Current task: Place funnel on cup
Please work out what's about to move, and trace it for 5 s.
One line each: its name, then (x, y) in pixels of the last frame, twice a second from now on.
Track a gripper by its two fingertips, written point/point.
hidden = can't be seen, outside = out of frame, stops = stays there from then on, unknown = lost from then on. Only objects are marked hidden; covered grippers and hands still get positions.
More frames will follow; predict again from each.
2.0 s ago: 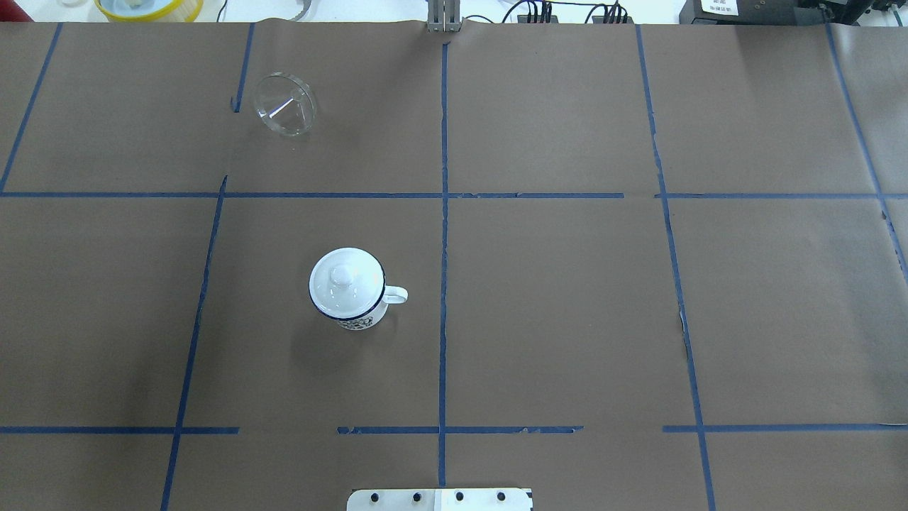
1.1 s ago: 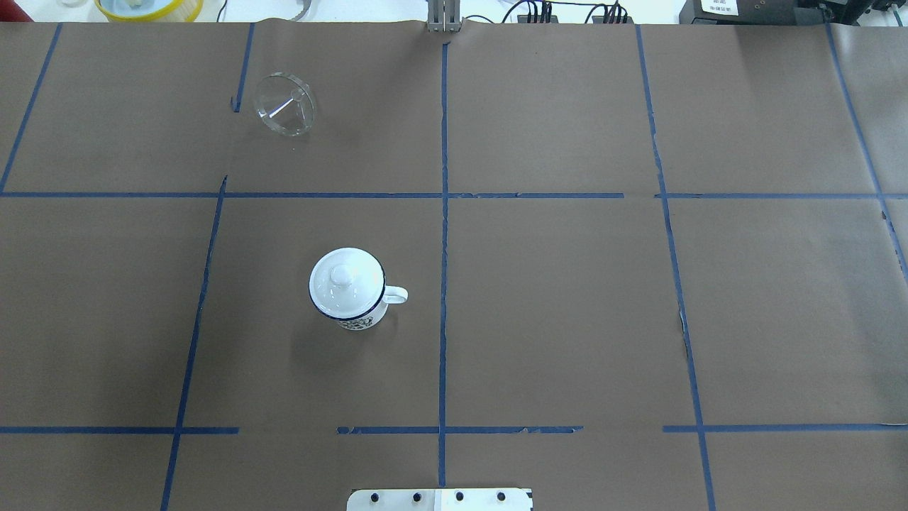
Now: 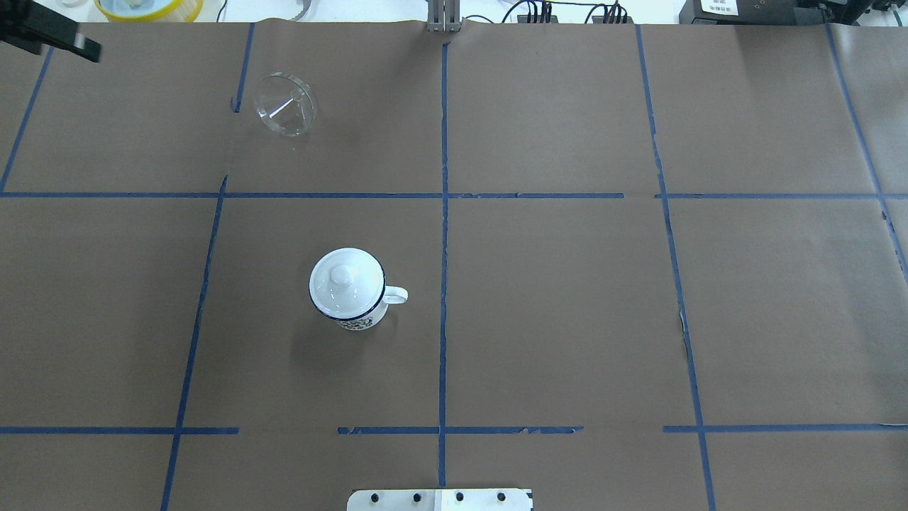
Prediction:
white round lid with knob: (346, 282) (346, 282) (346, 282) (346, 282) (346, 282) (346, 282) (346, 282) (346, 282) (346, 282) (334, 276) (295, 260)
robot's left gripper: (40, 47)/(93, 55) (237, 155)/(296, 146) (310, 235)/(373, 224) (312, 265)/(374, 255) (308, 268)/(369, 259) (306, 270)/(366, 261) (309, 275)/(369, 266) (322, 278)/(363, 271) (332, 277)/(355, 273) (324, 269)/(348, 266) (261, 251)/(286, 250)

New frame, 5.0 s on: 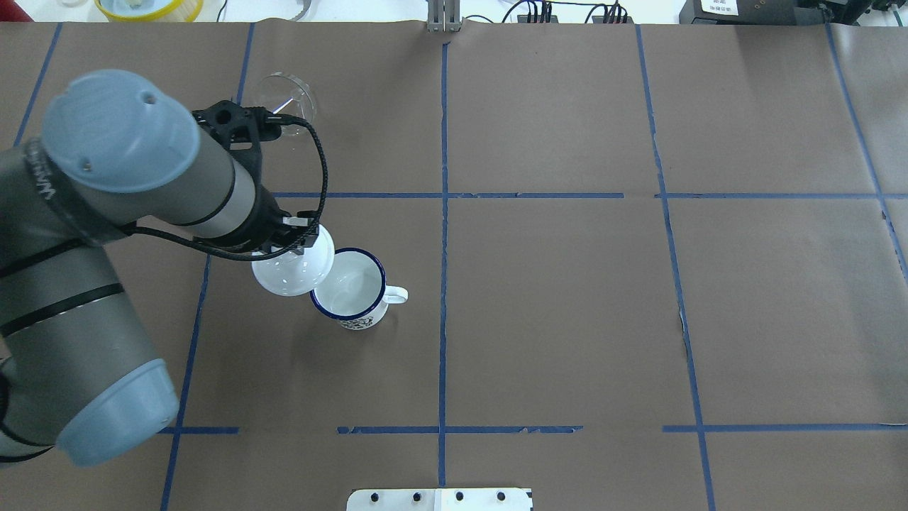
white round lid with knob: (292, 258) (219, 283) (225, 288) (233, 291) stops
robot's left gripper: (253, 253)/(279, 253) (199, 276)/(223, 278) (209, 282)/(230, 284) (218, 283)/(239, 286) (223, 283)/(244, 286) (224, 285)/(244, 287) (228, 283)/(249, 286) (210, 244)/(264, 245) (238, 186)/(280, 150) (291, 141)/(306, 88) (292, 124)/(297, 73)

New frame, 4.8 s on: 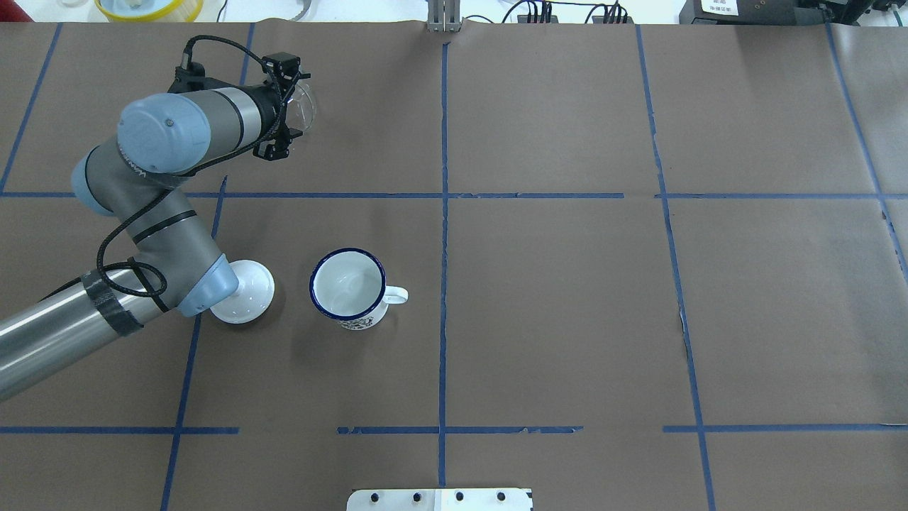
clear funnel: (285, 104) (285, 104) (285, 104) (286, 104) (287, 96) (300, 75) (311, 74) (299, 127) (289, 216) (306, 235) (332, 252)
robot's left gripper: (298, 130)/(305, 77) (286, 117)/(289, 67) (280, 103)/(282, 53) (284, 91)/(286, 57) (288, 68)/(288, 66) (307, 27)/(308, 25) (334, 26)/(335, 23) (330, 78)/(332, 75) (331, 194)/(334, 193) (347, 226)/(349, 225) (367, 232)/(369, 232)

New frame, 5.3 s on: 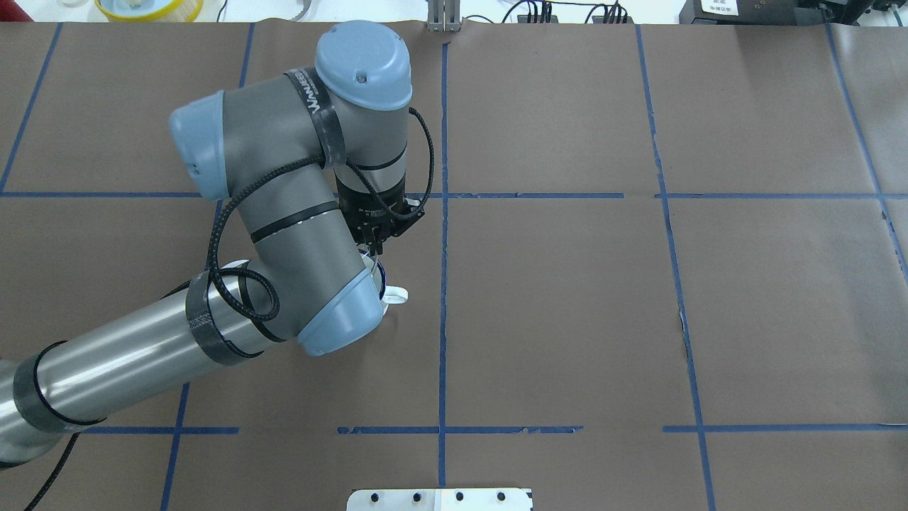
robot's left gripper: (374, 256)/(377, 256) (378, 276)/(380, 275) (379, 277)/(382, 277) (373, 277)/(386, 275) (338, 260)/(390, 250) (198, 153)/(267, 153) outside outside outside outside outside

